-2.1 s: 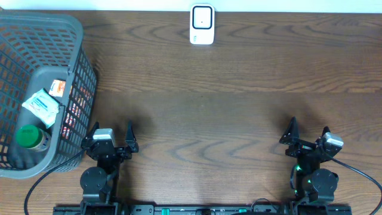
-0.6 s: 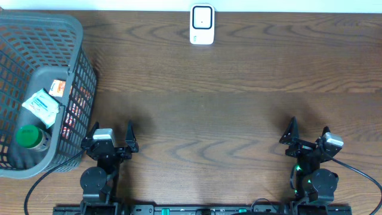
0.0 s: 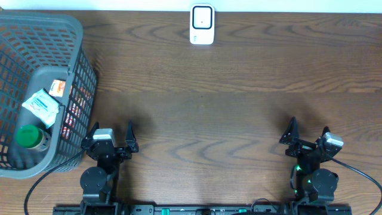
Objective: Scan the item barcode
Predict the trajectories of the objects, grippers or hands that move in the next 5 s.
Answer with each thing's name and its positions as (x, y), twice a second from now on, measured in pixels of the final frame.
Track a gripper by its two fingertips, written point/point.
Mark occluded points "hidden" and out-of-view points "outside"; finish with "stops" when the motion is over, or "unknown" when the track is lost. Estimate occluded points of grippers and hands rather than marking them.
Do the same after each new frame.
green-lidded jar: (33, 138) (33, 138) hidden hidden hidden (33, 138) (33, 138) (33, 138) (34, 138) (38, 134) (52, 113)
robot's left gripper: (99, 122)/(129, 122) (98, 122)/(129, 122) (110, 121)/(139, 125) (98, 110)/(131, 112) (77, 102)/(115, 98) outside/(27, 96) outside/(6, 116) (8, 149)/(18, 118) (21, 150)/(32, 123) (30, 151)/(39, 128) (33, 150)/(40, 131)

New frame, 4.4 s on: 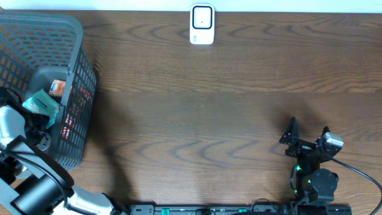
green-lidded jar: (35, 138) (49, 117) (63, 97) (76, 76) (168, 91) (175, 106) stops
robot's left gripper: (28, 152)/(39, 127) (32, 150)/(40, 131) outside/(3, 101) (63, 88)/(73, 70) (158, 92)/(175, 81) (168, 108)/(183, 97) (163, 112)/(178, 102) (160, 111)/(176, 101) (162, 110)/(178, 100) (161, 114)/(185, 102) (135, 60)/(169, 49)

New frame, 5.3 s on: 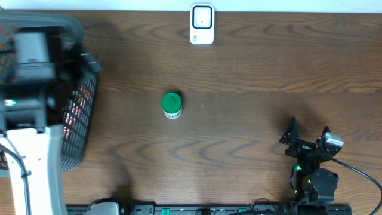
light teal wipes packet: hidden hidden (42, 107) (42, 107) (42, 108) (25, 87) (170, 64) (230, 98) (230, 100) (208, 96) (210, 99)
robot's left gripper: (48, 82)/(79, 57) (7, 119)/(25, 87) (34, 128)/(48, 102) (41, 122)/(51, 103) (46, 118)/(47, 116) (0, 97)/(1, 94) (180, 72)/(182, 72) (230, 103)/(231, 102) (229, 105)/(230, 104) (207, 96)/(209, 95) (201, 100)/(222, 97)

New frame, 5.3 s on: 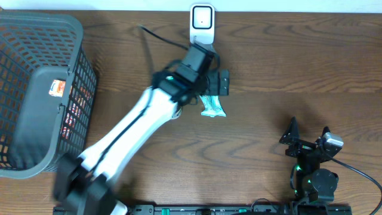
small orange tissue pack: (57, 88) (57, 88) (57, 88) (57, 88) hidden (42, 79) (39, 80) (55, 73) (133, 59) (219, 75) (245, 108)
robot's left gripper: (200, 77)/(230, 78) (53, 63)/(88, 46) (29, 92)/(48, 66) (47, 90)/(61, 66) (57, 92)/(68, 72) (53, 93)/(60, 79) (8, 82)/(15, 66) (17, 82)/(23, 66) (120, 55)/(133, 46) (224, 65)/(238, 63) (236, 91)/(255, 91)

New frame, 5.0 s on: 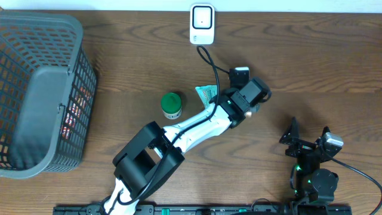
red candy bar: (75, 112) (75, 112) (75, 112) (75, 112) (75, 112) (74, 113) (72, 115) (60, 122) (45, 127) stops
robot's left gripper: (234, 92)/(255, 92) (204, 58)/(238, 64) outside/(34, 53) (27, 121)/(48, 96) (48, 138)/(68, 116) (42, 133)/(65, 114) (55, 126)/(72, 115) (55, 125)/(56, 124) (7, 112)/(8, 111) outside/(25, 104) (28, 140)/(51, 119)

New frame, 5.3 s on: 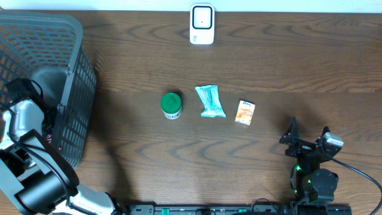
red candy bar: (44, 128) (35, 120) (25, 112) (94, 80) (189, 79) (221, 94) (221, 94) (211, 78) hidden hidden hidden
robot's left gripper: (37, 141)/(57, 122) (51, 130)/(52, 128) (39, 120)/(40, 119) (59, 62)/(60, 62) (205, 90)/(205, 90) (219, 102)/(219, 102) (219, 103)/(219, 102) (212, 82)/(213, 82) (198, 16)/(199, 16) (192, 13)/(193, 13) outside

